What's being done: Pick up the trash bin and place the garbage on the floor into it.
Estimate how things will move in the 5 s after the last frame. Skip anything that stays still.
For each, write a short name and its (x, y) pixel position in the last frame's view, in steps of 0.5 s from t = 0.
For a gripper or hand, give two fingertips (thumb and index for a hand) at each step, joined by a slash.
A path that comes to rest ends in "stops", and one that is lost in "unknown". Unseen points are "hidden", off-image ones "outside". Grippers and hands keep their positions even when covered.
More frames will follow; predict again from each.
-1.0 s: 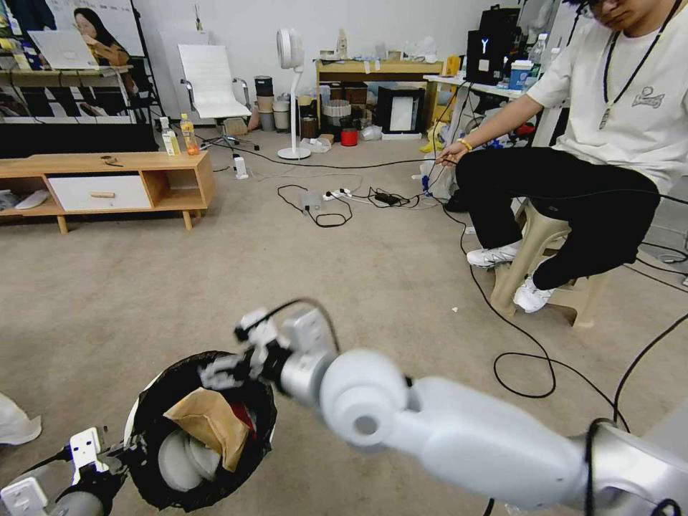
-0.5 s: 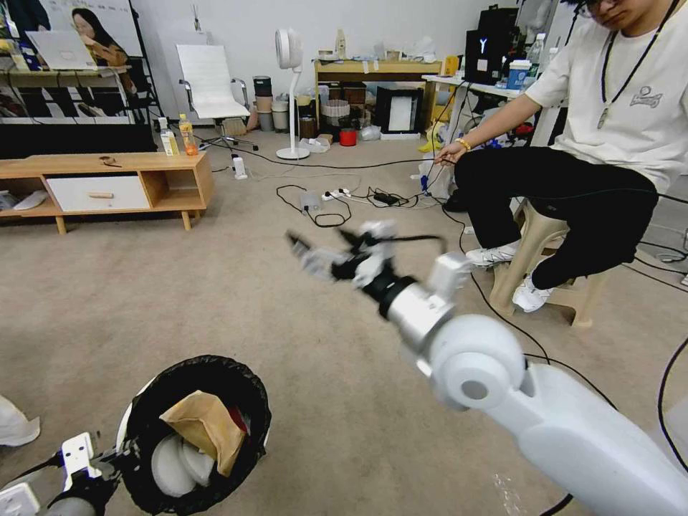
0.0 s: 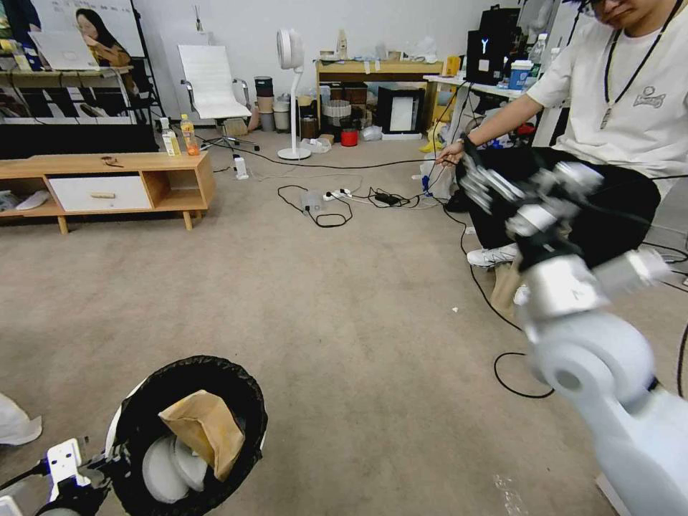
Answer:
trash bin with black liner: (187, 436) (190, 436) (195, 434) (200, 432) (203, 432) (202, 432) (199, 435) stops
brown paper bag: (205, 430) (214, 429) (224, 427) (232, 425) stops
white plastic container: (174, 467) (176, 464) (180, 460) stops
human hand: (436, 161)/(442, 164) (436, 161)/(442, 164) (436, 162)/(442, 165) (436, 162)/(442, 166) (444, 162)/(450, 166) (486, 164)/(491, 168) (558, 175)/(565, 179) (572, 177)/(579, 182) (574, 178)/(581, 183) (599, 192)/(608, 197) (631, 208)/(641, 215)
robot's left gripper: (126, 436)/(128, 436) (128, 436)/(129, 435) (136, 427)/(137, 427) (139, 425)/(140, 425) (143, 425)/(144, 424) (141, 426)/(142, 426) stops
robot's right gripper: (480, 140)/(430, 132) (605, 232)/(531, 233) (587, 323)/(514, 319) (570, 352)/(501, 348) (577, 348)/(506, 344) stops

